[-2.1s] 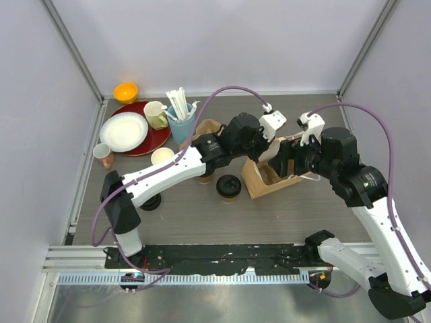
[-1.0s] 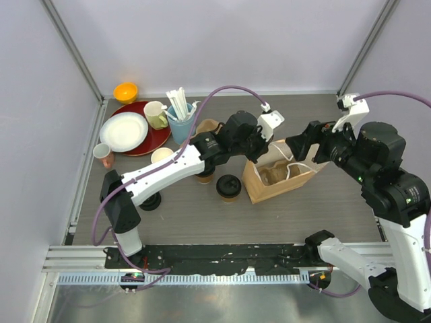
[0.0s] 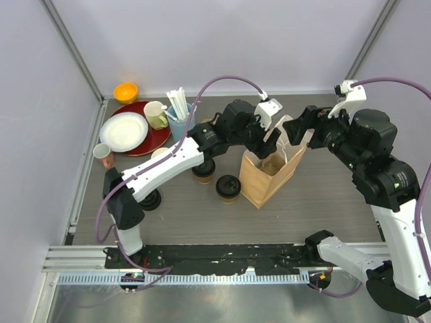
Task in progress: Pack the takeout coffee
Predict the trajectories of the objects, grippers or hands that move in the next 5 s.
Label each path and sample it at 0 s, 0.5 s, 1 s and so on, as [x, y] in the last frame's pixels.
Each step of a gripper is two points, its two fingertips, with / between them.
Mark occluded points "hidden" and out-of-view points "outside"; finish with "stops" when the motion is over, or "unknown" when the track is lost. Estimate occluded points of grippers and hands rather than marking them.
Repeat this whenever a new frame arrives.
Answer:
coffee cup with black lid: [203, 170] [203, 170] [203, 170] [203, 170] [203, 170] [203, 170] [203, 170] [203, 170] [204, 169] [204, 168] [205, 153]
robot's left gripper: [262, 134]/[276, 148] [254, 114]/[273, 131] [159, 103]/[184, 108] [135, 119]/[160, 117] [136, 120]/[161, 117] [138, 119]/[162, 117] [139, 118]/[162, 115] [139, 118]/[163, 116] [140, 118]/[164, 116] [141, 118]/[165, 116] [142, 113]/[165, 111]
robot's right gripper: [285, 123]/[309, 120] [267, 115]/[288, 111] [219, 126]/[228, 119] [194, 174]/[197, 168] [199, 180]/[203, 171] [200, 177]/[202, 170] [198, 176]/[202, 166] [198, 175]/[200, 169] [199, 175]/[200, 171] [199, 174]/[200, 173] [201, 167]/[201, 166]

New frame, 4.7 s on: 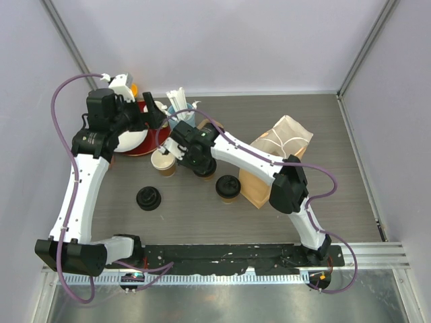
brown paper bag: [273, 164] [273, 164] [273, 164] [273, 164] [273, 164] [273, 165] [270, 167] [271, 169] [269, 171] stops
coffee cup with black lid: [205, 167] [206, 140] [235, 110] [276, 105] [290, 122] [290, 124] [287, 137] [279, 152] [278, 156] [282, 162] [284, 166]
robot's left gripper: [142, 117]/[165, 115] [145, 113]/[167, 111] [170, 117]/[188, 118] [229, 125]/[245, 134] [244, 143]/[255, 152] [252, 145]/[253, 145] [252, 142]/[252, 143] [253, 141]/[253, 141] [250, 145]/[250, 145] stops
robot's right gripper: [200, 173]/[200, 171] [200, 153]/[201, 152] [232, 104]/[234, 103] [285, 108]/[287, 108] [290, 123]/[291, 122] [287, 124]/[289, 123] [286, 140]/[287, 139] [280, 152]/[281, 151] [277, 157]/[277, 156] [284, 162]/[284, 161] [286, 170]/[287, 169]

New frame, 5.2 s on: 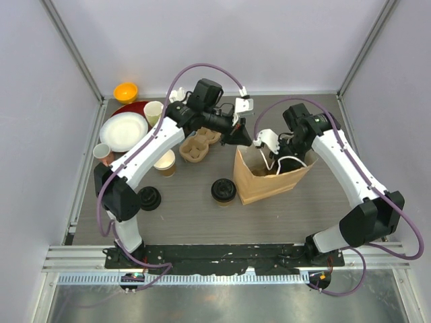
coffee cup with black lid: [285, 168] [283, 169] [284, 172] [285, 176] [286, 177] [286, 178] [286, 178] [286, 178] [286, 178] [286, 178] hidden
robot's left gripper: [251, 144]/[251, 144] [252, 142]/[252, 142] [252, 142]/[252, 142] [251, 140]/[251, 140] [252, 136]/[252, 136] [252, 134]/[252, 134] [250, 130]/[251, 135] [244, 121]/[248, 133] [192, 92]/[202, 99] [159, 115]/[172, 117] [159, 121]/[172, 123]
robot's right gripper: [285, 172]/[286, 171] [283, 178]/[284, 175] [282, 177]/[285, 166] [279, 169]/[286, 155] [279, 169]/[287, 156] [284, 172]/[297, 151] [286, 168]/[299, 147] [284, 166]/[299, 144] [225, 122]/[236, 106] [198, 182]/[199, 163] [216, 208]/[213, 186]

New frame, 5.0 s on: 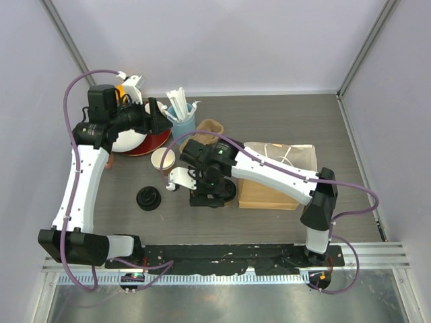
coffee cup with black lid: [224, 192] [224, 192] [224, 192] [224, 192] [224, 192] [224, 192] [221, 190] [217, 187] [202, 161] [221, 136] [246, 139]
robot's left gripper: [159, 121]/[172, 123] [159, 121]/[172, 124] [160, 123]/[173, 126] [161, 124]/[174, 127] [161, 124]/[174, 127] [162, 124]/[174, 127] [163, 123]/[175, 126] [163, 123]/[175, 125] [163, 121]/[175, 124] [176, 121]/[186, 124] [215, 123]/[223, 129]
robot's right gripper: [214, 207]/[212, 185] [213, 199]/[213, 177] [217, 197]/[219, 176] [220, 200]/[224, 179] [220, 199]/[223, 179] [220, 198]/[224, 179] [220, 197]/[224, 180] [214, 192]/[219, 174] [200, 167]/[209, 148] [220, 141]/[238, 124] [256, 145]/[278, 133]

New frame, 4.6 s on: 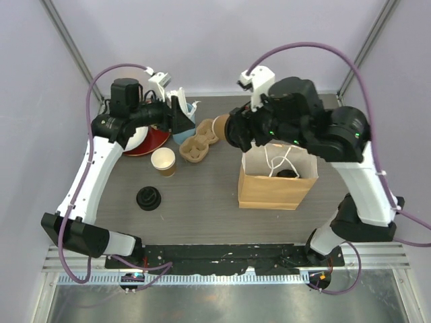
brown paper bag: [276, 176] [276, 176] [276, 176] [276, 177] [275, 177] [274, 178] [271, 179] [270, 177] [270, 176] [267, 173] [267, 173]
coffee cup with black lid: [286, 178] [286, 178] [286, 178] [286, 178] [285, 177] [284, 177] [283, 177] [281, 176] [281, 175] [278, 168] [277, 168]
coffee cup with black lid: [228, 129] [253, 143] [263, 150] [260, 158] [260, 164] [258, 168] [253, 171] [255, 174] [254, 174] [251, 170] [249, 176]
robot's left gripper: [185, 121]/[195, 124] [226, 123]/[235, 130] [239, 136]/[248, 144] [241, 142]/[249, 150] [242, 147]/[249, 154] [238, 143]/[245, 150] [230, 143]/[238, 149] [238, 124]/[245, 130] [225, 113]/[233, 119] [222, 137]/[229, 141] [224, 137]/[231, 141]
robot's right gripper: [232, 135]/[252, 120] [258, 149]/[279, 138] [263, 151]/[284, 141] [255, 156]/[274, 146] [253, 159]/[272, 148] [254, 168]/[270, 156] [244, 164]/[259, 154] [256, 175]/[271, 165] [250, 173]/[266, 163] [247, 176]/[263, 168] [246, 177]/[263, 169]

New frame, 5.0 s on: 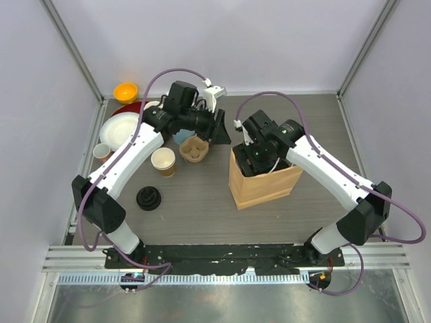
white wrapped straw: hidden hidden hidden hidden hidden hidden [174, 107] [174, 107] [174, 107] [171, 109] [167, 93]
robot's left gripper: [224, 137]/[231, 141] [225, 135]/[232, 139] [225, 130]/[232, 135] [221, 126]/[229, 133] [214, 123]/[222, 129] [186, 124]/[198, 131] [154, 125]/[166, 129] [156, 101]/[165, 102] [161, 105]/[168, 106] [167, 107]/[168, 107] [157, 97]/[157, 97]
robot's right gripper: [245, 177]/[263, 168] [240, 165]/[262, 154] [241, 156]/[264, 145] [243, 143]/[267, 133] [240, 125]/[266, 114] [213, 106]/[237, 95] [205, 110]/[228, 100] [210, 121]/[232, 110] [214, 121]/[236, 110] [215, 119]/[238, 107] [217, 120]/[240, 108]

